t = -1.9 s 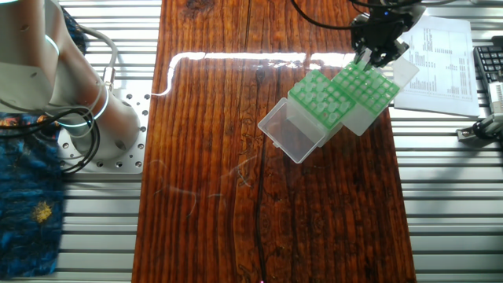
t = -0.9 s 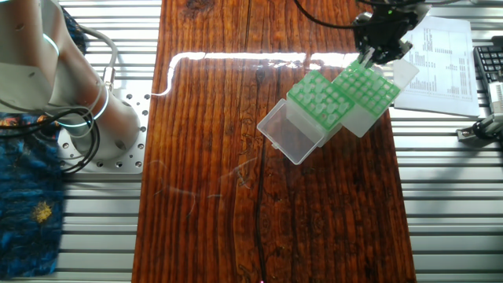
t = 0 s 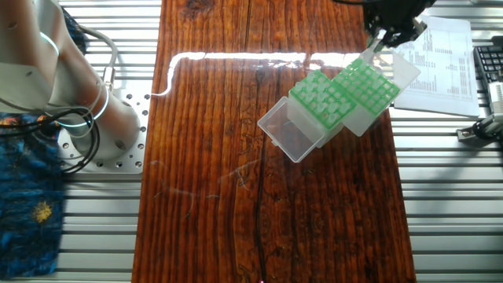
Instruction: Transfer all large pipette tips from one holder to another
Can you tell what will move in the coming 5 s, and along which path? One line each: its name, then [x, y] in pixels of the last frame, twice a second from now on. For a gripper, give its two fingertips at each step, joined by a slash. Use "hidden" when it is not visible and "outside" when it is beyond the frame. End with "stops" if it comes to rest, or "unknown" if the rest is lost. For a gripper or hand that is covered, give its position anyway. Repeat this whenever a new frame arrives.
large clear pipette tip: [362, 62] [367, 53] [378, 40] [376, 41] [371, 49] [365, 61] [359, 72] [354, 74] [349, 76] [345, 78] [342, 79]
gripper: [370, 46]/[373, 48] [376, 37]/[380, 39] [386, 24]/[390, 26] [381, 25]/[385, 28] [374, 32]/[378, 35] [364, 48]/[368, 51] [364, 57]/[368, 60] [357, 61]/[361, 63] [354, 60]/[358, 63] [352, 59]/[356, 62] [347, 61]/[351, 64]

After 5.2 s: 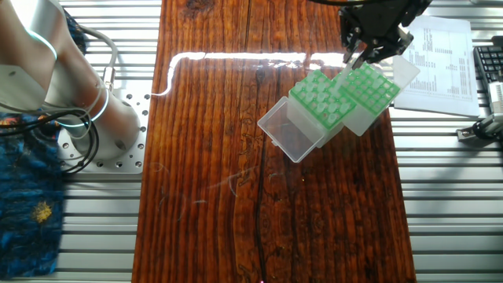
large clear pipette tip: [341, 79] [343, 81] [333, 99] [326, 109] stops
gripper: [347, 62]/[351, 64] [348, 65]/[353, 68] [346, 64]/[355, 70] [357, 60]/[365, 66] [373, 54]/[380, 60] [377, 56]/[384, 62] [376, 60]/[384, 65] [373, 65]/[381, 70] [368, 68]/[376, 73] stops

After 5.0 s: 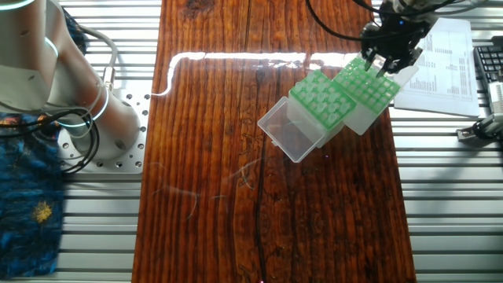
large clear pipette tip: [365, 85] [364, 84] [366, 85] [370, 81] [377, 70] [383, 60] [377, 51] [372, 43] [358, 43] [339, 50] [333, 53]
gripper: [369, 71]/[376, 75] [371, 71]/[376, 74] [373, 73]/[376, 75] [379, 67]/[382, 69] [384, 56]/[388, 58] [388, 43]/[391, 45] [392, 27]/[396, 29] [377, 20]/[381, 22] [357, 31]/[361, 33] [339, 33]/[343, 35] [332, 37]/[336, 39]

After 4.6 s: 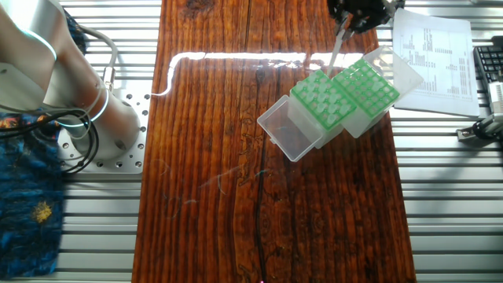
large clear pipette tip: [336, 52] [332, 53] [329, 55] [320, 77] [314, 92] stops
gripper: [337, 34]/[341, 36] [331, 37]/[334, 39] [331, 37]/[334, 39] [329, 35]/[337, 40] [344, 51]/[353, 56] [369, 66]/[377, 71] [372, 76]/[380, 80] [379, 82]/[387, 87] [374, 83]/[383, 89] [369, 80]/[382, 91] [372, 84]/[379, 90]

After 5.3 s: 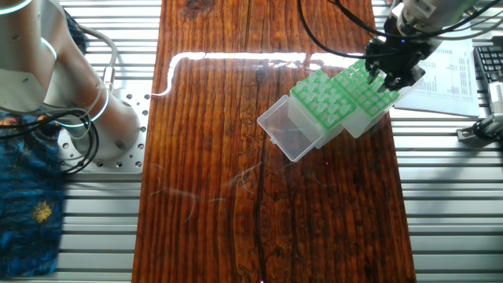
large clear pipette tip: [364, 97] [364, 97] [365, 96] [373, 86] [380, 77] [384, 66] [380, 52] [369, 61] [358, 68] [359, 77] [358, 82]
gripper: [372, 84]/[378, 90] [373, 85]/[378, 89] [376, 84]/[379, 87] [382, 75]/[385, 77] [387, 62]/[391, 65] [390, 46]/[394, 48] [381, 35]/[386, 38] [371, 42]/[375, 45] [364, 52]/[368, 54] [363, 60]/[367, 62] [363, 62]/[368, 64]

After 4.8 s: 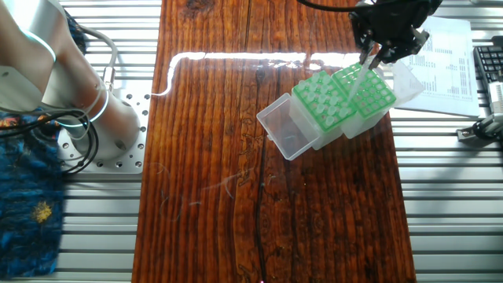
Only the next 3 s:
large clear pipette tip: [358, 81] [357, 83] [354, 84] [346, 99] [338, 114] stops

